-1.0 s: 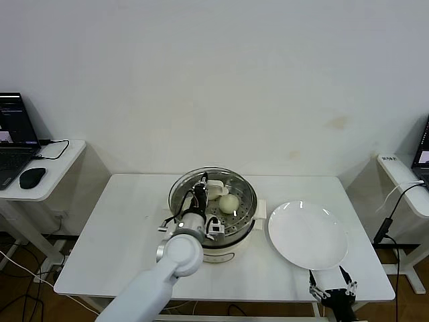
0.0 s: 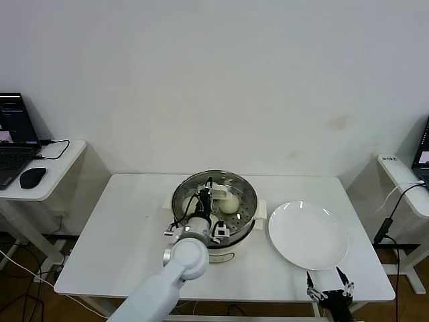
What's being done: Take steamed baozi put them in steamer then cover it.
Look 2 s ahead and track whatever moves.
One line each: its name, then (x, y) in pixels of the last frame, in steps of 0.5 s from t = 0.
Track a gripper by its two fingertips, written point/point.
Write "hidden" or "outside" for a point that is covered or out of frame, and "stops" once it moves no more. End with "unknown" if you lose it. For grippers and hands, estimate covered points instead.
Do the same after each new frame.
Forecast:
robot's left gripper: (213, 178)/(213, 180) (206, 174)/(208, 188) (187, 187)/(203, 207) (126, 207)/(159, 214) (106, 245)/(137, 243)
robot's right gripper: (340, 270)/(312, 272) (341, 272)/(312, 274) (341, 272)/(313, 274) (336, 271)/(308, 275) (329, 271)/(301, 276)

